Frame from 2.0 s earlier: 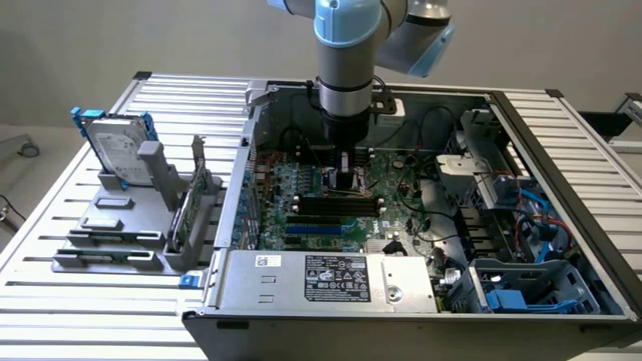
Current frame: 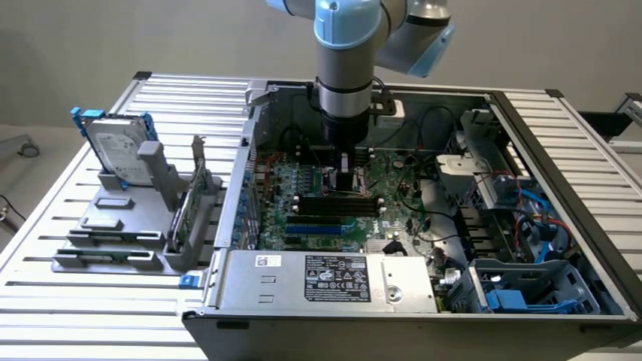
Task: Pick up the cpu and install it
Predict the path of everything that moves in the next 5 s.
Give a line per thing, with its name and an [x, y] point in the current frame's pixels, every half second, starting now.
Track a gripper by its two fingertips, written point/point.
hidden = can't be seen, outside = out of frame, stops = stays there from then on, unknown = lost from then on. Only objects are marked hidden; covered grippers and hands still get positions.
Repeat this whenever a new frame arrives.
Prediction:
gripper: [345, 191]/[344, 170] [345, 191]/[344, 170] [345, 190]/[344, 168] [346, 186]/[345, 165] [346, 181]/[345, 159] [346, 174]/[346, 159] [347, 168]/[346, 160] [346, 160]/[346, 160] [341, 160]/[341, 160] [333, 161]/[333, 161] [325, 161]/[325, 161]

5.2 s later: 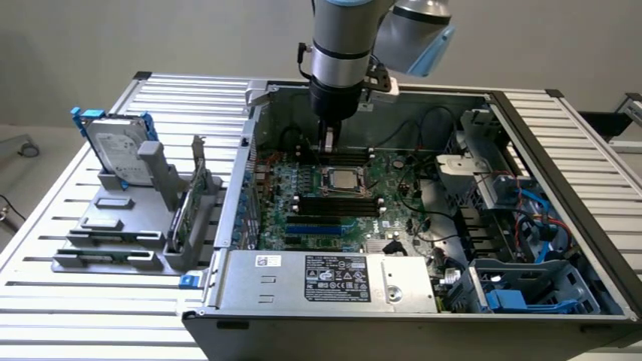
gripper: [325, 161]/[325, 160] [325, 161]/[325, 161] [325, 161]/[325, 160] [326, 160]/[326, 160] [337, 157]/[337, 157] [350, 155]/[350, 155] [364, 154]/[364, 154] [377, 153]/[377, 153] [390, 151]/[390, 151] [398, 151]/[398, 151] [400, 153]/[399, 153]

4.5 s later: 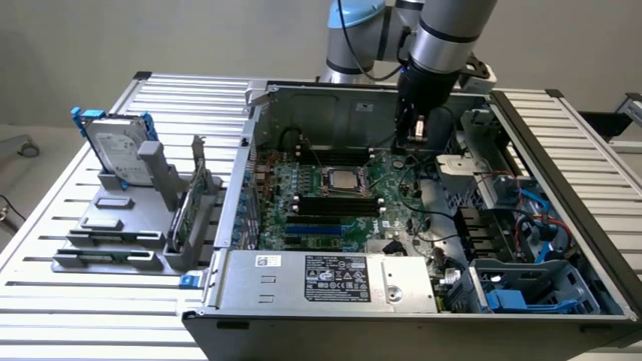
metal CPU socket retention plate: [367, 170] [367, 170] [367, 170] [367, 170] [367, 170] [366, 170] [365, 169] [363, 169] [356, 171] [344, 176] [344, 176]
gripper: [398, 151]/[398, 151] [400, 153]/[399, 153] [400, 157]/[400, 156] [399, 160]/[399, 160] [394, 161]/[394, 161] [387, 160]/[387, 160] [381, 160]/[381, 160] [376, 160]/[376, 160] [370, 161]/[370, 160] [364, 161]/[364, 161] [360, 162]/[360, 162]

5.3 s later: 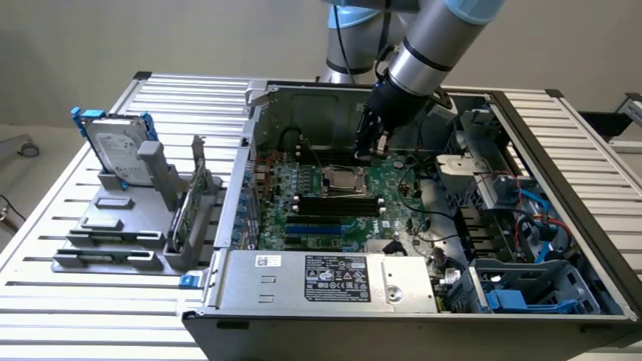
gripper: [355, 163]/[355, 162] [344, 163]/[344, 163] [334, 164]/[334, 164] [331, 168]/[331, 167] [328, 171]/[328, 170] [327, 172]/[327, 172] [326, 173]/[326, 173] stops

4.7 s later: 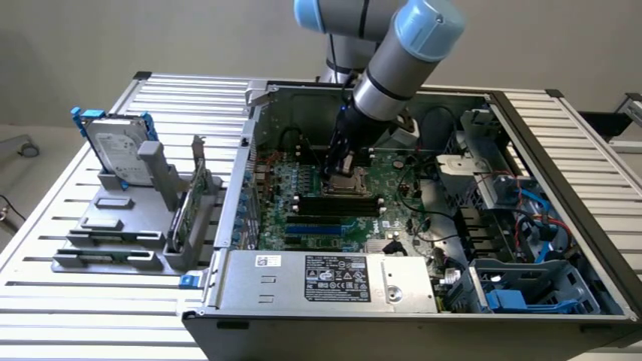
gripper: [325, 176]/[325, 176] [325, 177]/[325, 177] [325, 177]/[325, 177] [325, 175]/[325, 175] [323, 174]/[323, 174] [318, 173]/[318, 172] [315, 169]/[315, 169] [313, 164]/[313, 164] stops

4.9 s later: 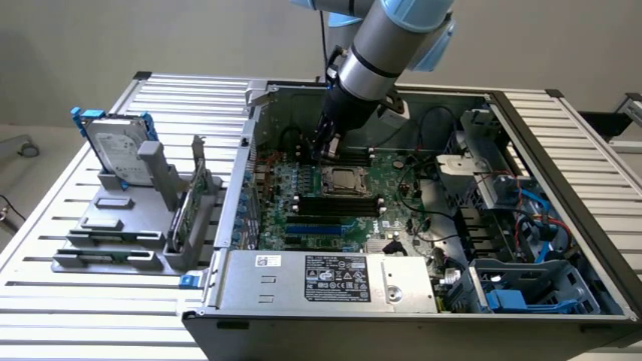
gripper: [312, 162]/[312, 162] [312, 162]/[312, 162] [310, 162]/[310, 162] [304, 160]/[304, 160] [299, 158]/[299, 157] [296, 156]/[296, 155] [295, 154]/[295, 154] [295, 153]/[295, 152] [295, 151]/[296, 150] stops

